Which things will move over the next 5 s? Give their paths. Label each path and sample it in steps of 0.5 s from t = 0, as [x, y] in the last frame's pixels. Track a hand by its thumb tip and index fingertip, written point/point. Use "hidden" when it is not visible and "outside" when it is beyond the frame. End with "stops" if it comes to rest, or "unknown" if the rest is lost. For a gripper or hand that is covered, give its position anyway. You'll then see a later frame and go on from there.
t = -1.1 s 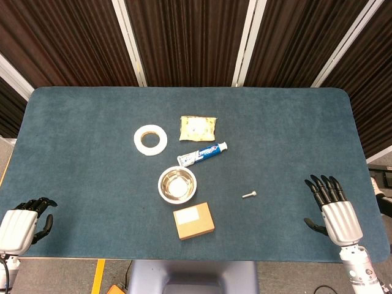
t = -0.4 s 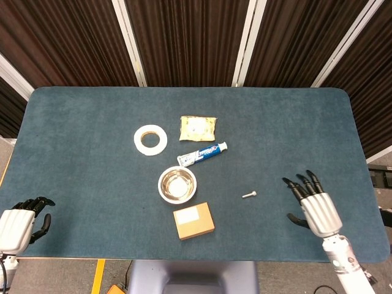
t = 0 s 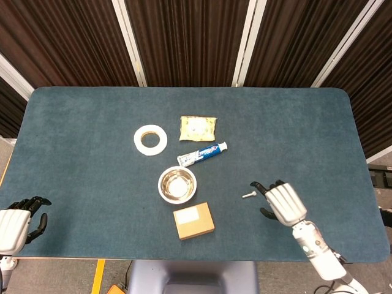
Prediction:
right robot hand: [260, 209]/[251, 184] [252, 202]/[246, 190] [247, 201]/[242, 190] [246, 200]/[241, 190] [244, 198]/[241, 191] [243, 196]/[240, 192] [243, 197]/[241, 193] [244, 197]/[244, 193] [246, 197]/[246, 193] [247, 197]/[246, 192] [252, 202]/[247, 185]

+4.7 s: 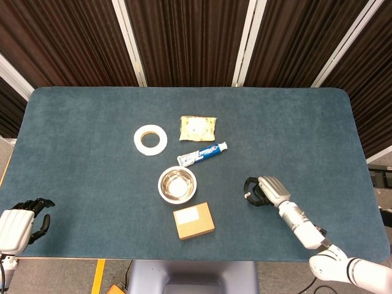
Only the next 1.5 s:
right robot hand: [247, 197]/[245, 191] [255, 205]/[249, 181] [285, 210]/[282, 178] [312, 215]/[313, 178]

